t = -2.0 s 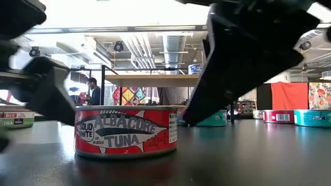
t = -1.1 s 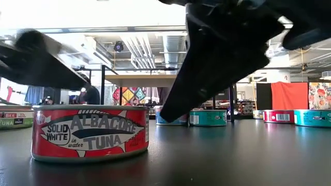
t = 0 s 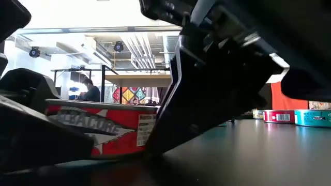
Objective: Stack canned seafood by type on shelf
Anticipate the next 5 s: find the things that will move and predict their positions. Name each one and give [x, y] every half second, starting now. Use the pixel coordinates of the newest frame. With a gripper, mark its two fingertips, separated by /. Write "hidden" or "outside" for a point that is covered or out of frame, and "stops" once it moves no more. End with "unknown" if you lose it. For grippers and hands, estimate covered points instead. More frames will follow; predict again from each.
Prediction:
red albacore tuna can: [100, 130] [103, 130] [131, 88] [154, 50] [163, 58] [169, 63] [174, 67] [180, 70] [186, 69] [194, 70] [201, 70]
left gripper: [92, 146]/[96, 134] [97, 151]/[101, 129] [127, 94]/[127, 84] [159, 53]/[152, 51] [168, 60]/[159, 60] [167, 65]/[158, 65] [165, 70]/[156, 70] [160, 65]/[151, 67] [149, 44]/[144, 50] [137, 35]/[136, 44] [126, 39]/[127, 49]
right gripper: [152, 154]/[147, 147] [154, 157]/[148, 149] [188, 77]/[183, 73] [175, 41]/[173, 39] [164, 48]/[162, 47] [169, 55]/[167, 54] [174, 62]/[172, 61] [177, 61]/[175, 60] [184, 58]/[181, 57] [196, 66]/[194, 64] [204, 65]/[201, 64]

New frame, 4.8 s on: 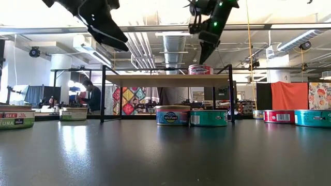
red albacore tuna can: [279, 116] [279, 116] [279, 116] [279, 116] [279, 116] [279, 116] [279, 116] [279, 116] [278, 116] [272, 117] [281, 122]
left gripper: [127, 40]/[128, 50] [124, 37]/[125, 48] [116, 24]/[121, 39] [106, 0]/[114, 5] [67, 0]/[89, 0] [71, 0]/[90, 5] [111, 3]/[120, 30] [126, 18]/[127, 50] [141, 19]/[140, 53] [151, 3]/[152, 47] [129, 0]/[136, 31]
right gripper: [202, 65]/[200, 64] [206, 67]/[204, 66] [213, 66]/[210, 65] [189, 37]/[186, 35] [240, 48]/[237, 45] [309, 64]/[306, 61] outside [306, 87]/[303, 85] [280, 96]/[277, 94] [272, 109]/[269, 107] [294, 109]/[292, 107]

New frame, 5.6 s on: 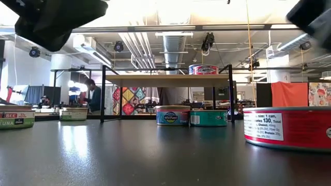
red albacore tuna can: [297, 129] [297, 129] [296, 129] [292, 128] [284, 128] [252, 128] [278, 128] [304, 129] [296, 123] [245, 116] [199, 125]
left gripper: [90, 0]/[107, 6] [100, 0]/[116, 12] [109, 0]/[124, 38] [120, 15]/[134, 67] [127, 25]/[138, 77] [141, 34]/[140, 73] [128, 25]/[133, 74] [115, 17]/[127, 74] [123, 8]/[134, 68] [148, 1]/[148, 57] [150, 14]/[137, 60]
right gripper: [330, 106]/[330, 102] outside outside [330, 116]/[330, 112] [312, 110]/[307, 106] [287, 96]/[283, 93] [299, 92]/[295, 88] [312, 88]/[307, 83] [314, 90]/[309, 85] [294, 91]/[289, 87] [255, 79]/[250, 74]

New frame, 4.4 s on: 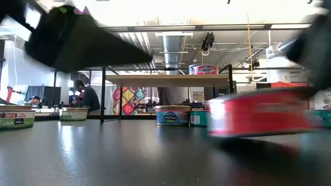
red albacore tuna can: [261, 113] [201, 125] [192, 125] [183, 126] [178, 126] [181, 126] [191, 126] [203, 126] [213, 106] [219, 47] [215, 42]
left gripper: [147, 0]/[152, 58] [148, 3]/[136, 54] [153, 46]/[142, 77] [157, 89]/[149, 100] [166, 114]/[156, 114] [181, 112]/[166, 114] [203, 119]/[181, 119] [226, 129]/[197, 125] [236, 106]/[207, 105] [235, 42]/[208, 49] [226, 40]/[205, 44]
right gripper: [307, 97]/[302, 93] [258, 73]/[253, 69] [249, 93]/[243, 88] [240, 112]/[234, 107] [231, 123]/[225, 118] [224, 120]/[219, 115] [231, 127]/[225, 121] [241, 135]/[234, 129] [253, 81]/[248, 77] [245, 16]/[242, 13] [219, 5]/[217, 3]

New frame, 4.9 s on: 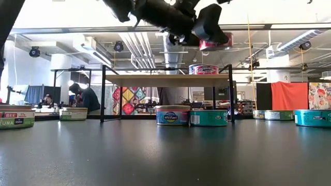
red albacore tuna can: [216, 42] [211, 45] [205, 55] [204, 60] [202, 59] [200, 61] [204, 57] stops
left gripper: [228, 40]/[206, 43] [218, 42]/[201, 48] [211, 53]/[196, 58] [209, 60]/[195, 66] [205, 59]/[192, 65] [203, 61]/[191, 66] [207, 57]/[194, 63] [209, 61]/[195, 66] [209, 61]/[195, 67] [209, 60]/[195, 66] [208, 58]/[194, 65]
right gripper: [220, 3]/[217, 1] [216, 12]/[214, 9] [203, 26]/[201, 24] [205, 51]/[202, 49] [203, 55]/[200, 53] [200, 56]/[198, 55] [202, 53]/[200, 51] stops

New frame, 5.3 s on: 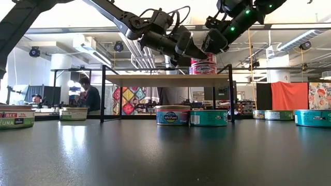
red albacore tuna can: [204, 70] [205, 70] [210, 71] [211, 70] [213, 70] [212, 70] [210, 71] [208, 71] [206, 71] stops
red albacore tuna can: [204, 58] [204, 59] [210, 61] [211, 60] [213, 60] [212, 61] [210, 62] [208, 62] [206, 62] stops
left gripper: [207, 57]/[193, 64] [208, 59]/[194, 65] [207, 56]/[198, 64] [201, 61]/[195, 67] [204, 66]/[198, 70] [198, 60]/[192, 66] [188, 53]/[184, 59] [185, 50]/[180, 56] [186, 49]/[181, 56] [182, 45]/[179, 54] [162, 22]/[165, 42]
right gripper: [203, 53]/[201, 51] [206, 55]/[204, 53] [216, 56]/[213, 55] [217, 56]/[215, 54] [224, 53]/[222, 51] [221, 59]/[218, 56] [215, 66]/[212, 64] [214, 68]/[212, 66] [218, 67]/[216, 65] [222, 65]/[220, 64] [228, 61]/[225, 59]

